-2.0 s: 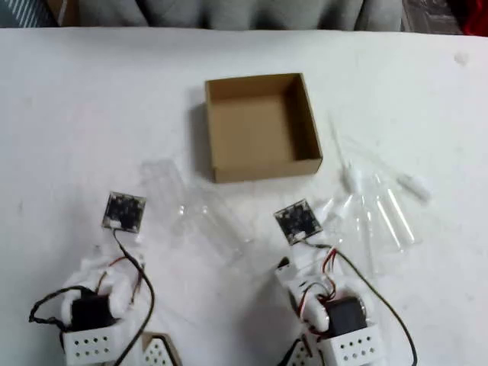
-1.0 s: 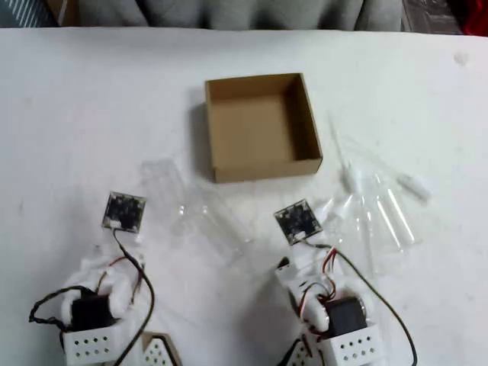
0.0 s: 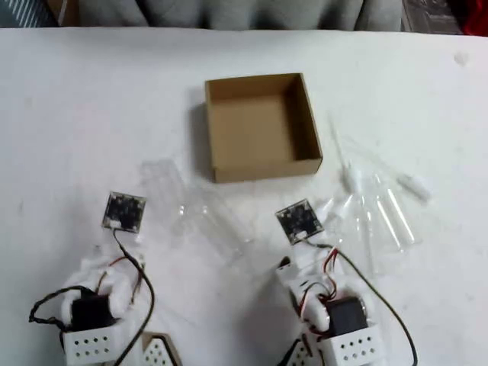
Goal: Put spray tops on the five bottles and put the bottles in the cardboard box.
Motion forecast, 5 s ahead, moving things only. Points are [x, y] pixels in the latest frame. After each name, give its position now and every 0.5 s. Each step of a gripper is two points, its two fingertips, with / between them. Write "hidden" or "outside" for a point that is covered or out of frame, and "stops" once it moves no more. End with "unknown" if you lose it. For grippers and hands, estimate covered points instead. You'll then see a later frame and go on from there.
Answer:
clear plastic bottle: [168, 195] [168, 195] [168, 195] [168, 195] [168, 195] [168, 195] [168, 195] [168, 195] [142, 199] [107, 204] [90, 206]
left gripper: [118, 244]/[130, 246] [118, 244]/[130, 246] [118, 244]/[130, 246] [114, 228]/[126, 230] [111, 206]/[128, 208] [118, 184]/[143, 185] [134, 173]/[169, 176] [147, 181]/[185, 182] [123, 193]/[160, 189] [88, 209]/[120, 183] [74, 221]/[99, 191]
right gripper: [287, 257]/[295, 255] [313, 225]/[321, 224] [338, 192]/[346, 193] stops

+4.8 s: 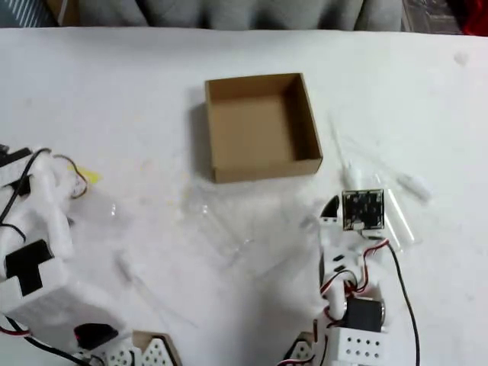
clear plastic bottle: [90, 206] [91, 205] [92, 205] [93, 204] [93, 205] [94, 206] [110, 209] [144, 214] [152, 215] stops
left gripper: [73, 222]/[101, 177] [75, 221]/[96, 211] [78, 219]/[91, 245] [80, 212]/[86, 267] [88, 194]/[89, 250] [97, 193]/[103, 243] [107, 196]/[125, 230] [134, 207]/[164, 223] [140, 209]/[174, 221] [141, 209]/[176, 220] [142, 209]/[177, 219]
right gripper: [337, 195]/[346, 195] [337, 195]/[346, 195] [337, 196]/[346, 196] [337, 196]/[345, 196] [334, 198]/[343, 198] [331, 201]/[340, 200] [331, 201]/[339, 200] [331, 201]/[339, 200] [357, 195]/[367, 191] [389, 189]/[401, 181] [422, 183]/[435, 170]

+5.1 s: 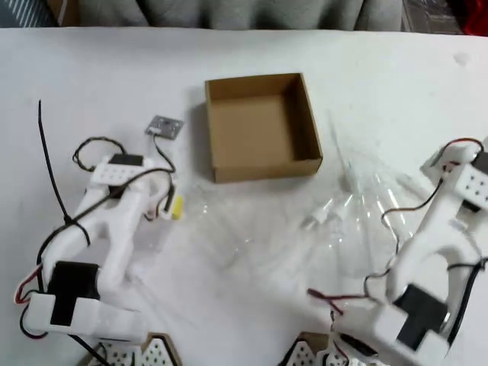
clear plastic bottle: [155, 216] [155, 216] [155, 216] [155, 216] [155, 216] [156, 206] [160, 186] [165, 166] [179, 179] [185, 189] [186, 190]
white spray top with tube: [396, 175] [396, 175] [399, 177] hidden hidden hidden hidden [335, 162] [309, 110] [273, 84] [234, 85]
white spray top with tube: [345, 162] [345, 162] [345, 162] [352, 168] [354, 169] [354, 169] [354, 169] [354, 169] hidden hidden hidden
clear plastic bottle: [392, 213] [392, 213] [392, 213] [397, 224] stops
left gripper: [143, 209]/[178, 219] [143, 209]/[178, 219] [143, 209]/[178, 220] [143, 209]/[178, 220] [143, 209]/[178, 220] [142, 204]/[175, 216] [149, 180]/[183, 187] [156, 155]/[192, 158] [172, 163]/[209, 170] [180, 170]/[216, 179] [180, 172]/[216, 181]
right gripper: [429, 181]/[442, 168] [415, 190]/[431, 169] [412, 191]/[423, 175] [429, 175]/[437, 162] [450, 154]/[457, 142] [453, 149]/[461, 138] [393, 153]/[408, 145] [333, 156]/[355, 152] [294, 92]/[322, 84] [256, 61]/[286, 50] [216, 63]/[246, 52]

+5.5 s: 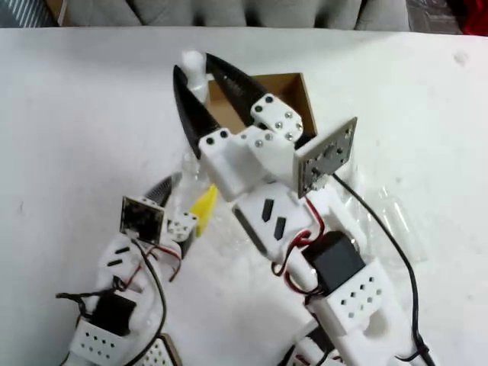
clear plastic bottle: [186, 191] [186, 191] [186, 191] [186, 191] [186, 191] [186, 193] [186, 192] [165, 178] [159, 169] [167, 156] [168, 158]
white spray top with tube: [196, 86] [195, 84] [195, 104] [194, 130] [194, 145] [193, 149] [193, 150] [156, 133] [149, 122] [165, 105] [165, 108]
left gripper: [181, 173]/[215, 183] [181, 173]/[215, 183] [181, 173]/[215, 183] [181, 173]/[215, 183] [181, 173]/[215, 182] [182, 174]/[214, 186] [181, 173]/[215, 183] [156, 161]/[191, 164] [150, 156]/[188, 158] [158, 147]/[194, 149] [158, 149]/[195, 151]
right gripper: [176, 65]/[206, 53] [177, 63]/[206, 55] [186, 77]/[217, 67] [195, 95]/[230, 82] [209, 93]/[229, 87] [197, 111]/[207, 109] [218, 104]/[226, 103] [251, 159]/[260, 159] [219, 217]/[228, 213] [179, 244]/[187, 238] [164, 233]/[170, 225]

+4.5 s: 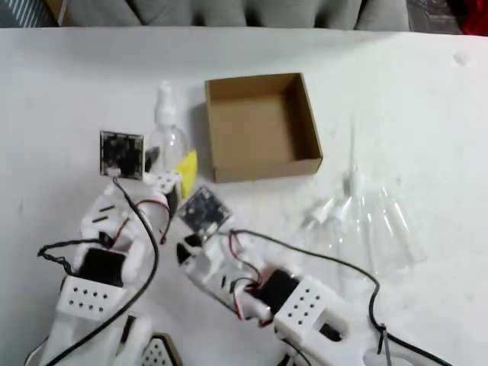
clear plastic bottle: [167, 156] [168, 158] [172, 168] [175, 175] [174, 177] [158, 169] [132, 157] [127, 156] stops
white spray top with tube: [165, 105] [165, 108] [165, 122] [165, 134] [162, 144] [137, 144] [95, 133] [86, 133] stops
cardboard box: [262, 127] [262, 127] [262, 127] [262, 127] [262, 127] [262, 127] [262, 127] [262, 127] [259, 128] [241, 138] [230, 162]
left gripper: [158, 147]/[194, 149] [158, 149]/[195, 151] [161, 156]/[199, 159] [164, 162]/[202, 165] [163, 166]/[203, 168] [144, 163]/[183, 158] [115, 154]/[150, 142] [109, 154]/[143, 140] stops
right gripper: [179, 244]/[187, 238] [164, 233]/[170, 225] [167, 226]/[176, 216] [171, 219]/[181, 209] [181, 217]/[188, 206] [216, 195]/[223, 187] [269, 157]/[280, 154] [294, 149]/[312, 146] [293, 151]/[317, 148] [282, 160]/[296, 157] [277, 176]/[290, 171]

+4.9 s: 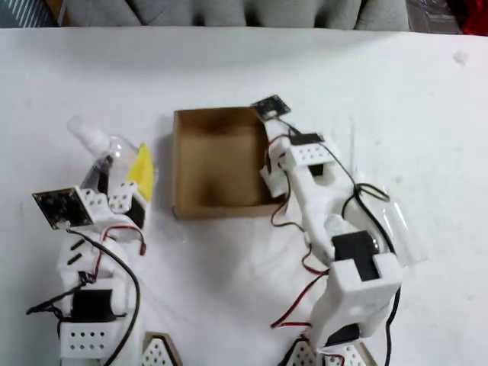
clear plastic bottle: [127, 158] [133, 144] [139, 131] [174, 115] [191, 114] [194, 114] [193, 114] [191, 114] [196, 119] [196, 131] [195, 140]
white spray top with tube: [88, 135] [95, 119] [102, 104] [146, 80] [177, 74] [184, 75] [184, 77] [181, 78] [200, 75] [204, 83] [204, 89]
clear plastic bottle: [398, 226] [398, 226] [398, 226] [398, 226] [398, 226] [419, 219] [434, 213] stops
left gripper: [111, 156]/[143, 143] [117, 140]/[150, 129] [122, 124]/[157, 115] [158, 105]/[192, 101] [177, 101]/[210, 99] [180, 102]/[212, 101] [179, 103]/[211, 102] [177, 104]/[210, 103] [176, 102]/[215, 104] [176, 102]/[216, 104] [174, 96]/[214, 99]
right gripper: [273, 174]/[287, 169] [291, 183]/[305, 178] [310, 192]/[323, 187] [331, 222]/[343, 219] [326, 242]/[338, 241] [322, 254]/[334, 253] [320, 261]/[332, 259] stops

